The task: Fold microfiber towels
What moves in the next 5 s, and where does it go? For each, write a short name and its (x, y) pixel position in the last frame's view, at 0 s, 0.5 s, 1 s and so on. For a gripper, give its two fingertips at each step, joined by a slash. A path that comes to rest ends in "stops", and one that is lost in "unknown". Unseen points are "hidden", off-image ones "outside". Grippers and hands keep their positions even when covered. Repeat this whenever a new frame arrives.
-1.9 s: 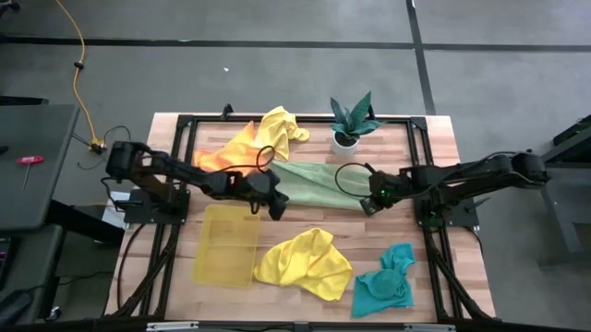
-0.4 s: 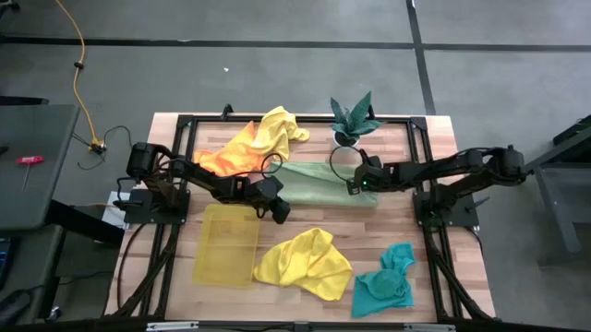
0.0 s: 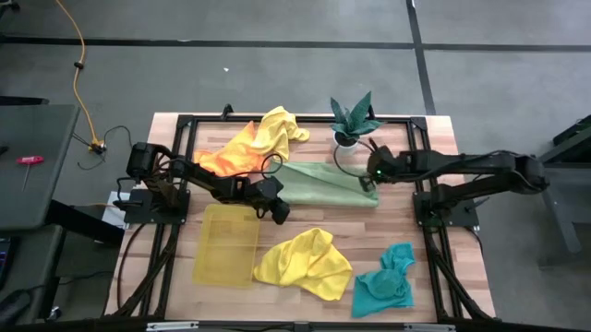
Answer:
robot's left gripper: (288, 207)/(288, 207) (288, 206)/(288, 206) (288, 206)/(288, 206) (288, 208)/(288, 208) (290, 199)/(290, 199) (278, 196)/(279, 198) (275, 196)/(277, 203) (277, 195)/(280, 201) (279, 194)/(281, 200) stops
robot's right gripper: (373, 174)/(373, 174) (374, 193)/(374, 193) (366, 176)/(366, 176) (377, 159)/(377, 159) (374, 168)/(374, 168) (363, 183)/(364, 182) (367, 201)/(373, 197) (374, 186)/(382, 187) (372, 186)/(380, 188) (366, 192)/(373, 193) (368, 190)/(368, 190)

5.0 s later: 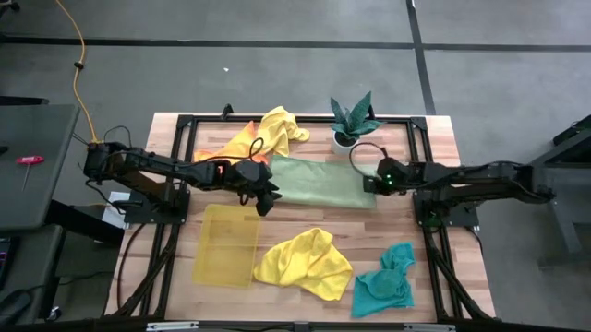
light green towel: (324, 183) (333, 183) (342, 183) (346, 184) (343, 184) stops
robot's left gripper: (279, 189)/(281, 196) (277, 170)/(280, 176) stops
robot's right gripper: (368, 190)/(368, 190) (402, 174)/(402, 174) (380, 168)/(380, 168) (348, 179)/(348, 179) (330, 185)/(330, 185) (324, 188)/(326, 188) (336, 173)/(344, 172) (363, 189)/(370, 184) (352, 179)/(353, 179) (352, 210)/(352, 210) (358, 194)/(358, 194)

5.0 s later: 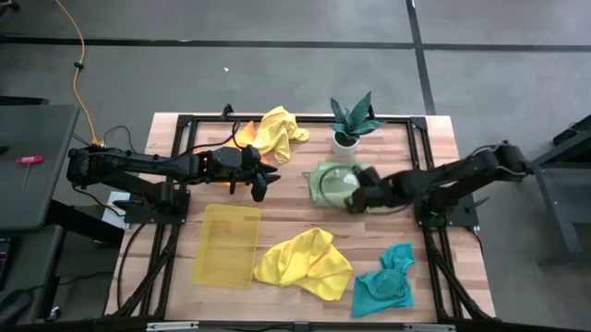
light green towel: (339, 185) (341, 188) (346, 191) (346, 191) (346, 190) (346, 190) (346, 190) (346, 189) (338, 181) (321, 189) (308, 205)
robot's left gripper: (278, 171)/(280, 177) (277, 171)/(280, 177) (277, 171)/(280, 177) (277, 171)/(280, 177) (278, 171)/(280, 177) (274, 172)/(275, 178) (269, 166)/(269, 172) (269, 164)/(269, 170) (256, 161)/(256, 168) (251, 156)/(250, 163) (273, 169)/(273, 181)
robot's right gripper: (358, 194)/(358, 194) (359, 204)/(359, 204) (348, 188)/(348, 188) (332, 184)/(332, 184) (334, 173)/(334, 173) (371, 187)/(377, 186) (363, 195)/(377, 195) (366, 193)/(374, 193) (354, 179)/(354, 179) (326, 178)/(326, 178) (310, 201)/(310, 201)

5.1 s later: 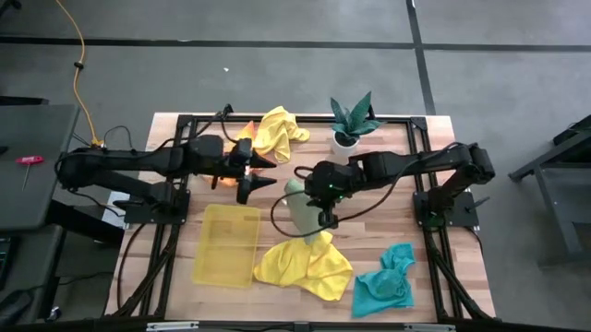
light green towel: (306, 208) (304, 214) (302, 215) (292, 214) (274, 212) (257, 209) (234, 215) (221, 243) (223, 265) (226, 258) (229, 245)
robot's left gripper: (277, 167)/(277, 181) (296, 180)/(291, 199) (301, 194)/(294, 211) (298, 192)/(294, 205) (291, 198)/(291, 199) (254, 197)/(254, 198) (221, 205)/(221, 205) (208, 239)/(208, 239) (217, 252)/(217, 252) (226, 235)/(226, 235) (226, 232)/(226, 232)
robot's right gripper: (309, 203)/(309, 203) (306, 207)/(306, 207) (305, 208)/(305, 208) (304, 208)/(304, 208) (305, 203)/(305, 203) (330, 166)/(333, 153) (344, 156)/(350, 144) (348, 163)/(354, 152) (346, 163)/(352, 152) stops

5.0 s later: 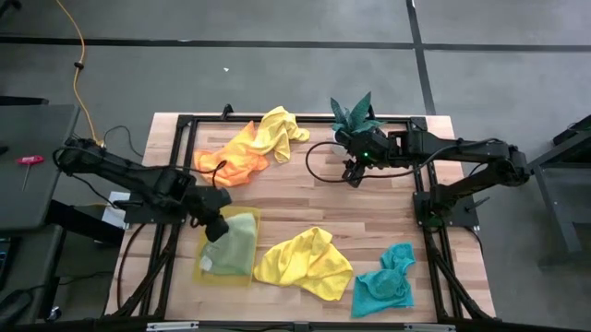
robot's left gripper: (226, 232)/(226, 232) (220, 227)/(220, 227) (215, 220)/(218, 225) (229, 203)/(232, 212) (230, 220)/(230, 220) (233, 219)/(233, 219) (240, 207)/(240, 207) (243, 162)/(244, 164) (258, 157)/(259, 164) stops
robot's right gripper: (344, 162)/(350, 152) (341, 161)/(348, 151) (341, 161)/(348, 151) (341, 161)/(348, 151) (341, 160)/(349, 150) (341, 160)/(348, 150) (341, 160)/(348, 150) (348, 158)/(355, 148) (334, 170)/(338, 159) (336, 175)/(339, 164) (334, 192)/(336, 181)

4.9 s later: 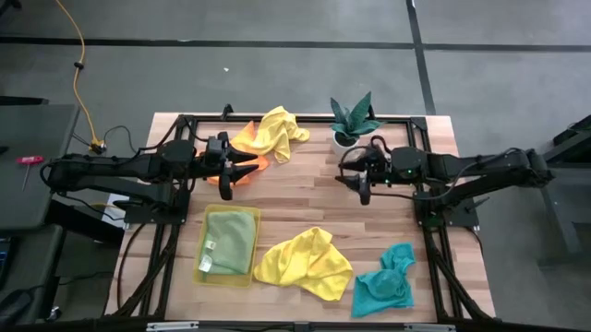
bright yellow towel: (306, 265) (306, 265) (306, 265) (306, 265) (306, 265) (306, 265) (306, 264) (308, 257) (315, 247) (345, 197) (345, 186)
robot's left gripper: (259, 157)/(259, 165) (259, 157)/(260, 165) (259, 157)/(260, 166) (259, 157)/(260, 166) (259, 157)/(260, 166) (259, 157)/(260, 166) (259, 158)/(260, 167) (263, 158)/(264, 166) (292, 193)/(292, 201) (289, 203)/(287, 211) (295, 200)/(296, 209)
robot's right gripper: (335, 179)/(337, 169) (340, 253)/(340, 242) (336, 307)/(335, 295) (337, 312)/(337, 301) (337, 305)/(337, 294) (333, 306)/(334, 297) (342, 292)/(342, 292) (353, 248)/(353, 248) (355, 216)/(355, 216) (359, 153)/(359, 153) (349, 163)/(349, 163)

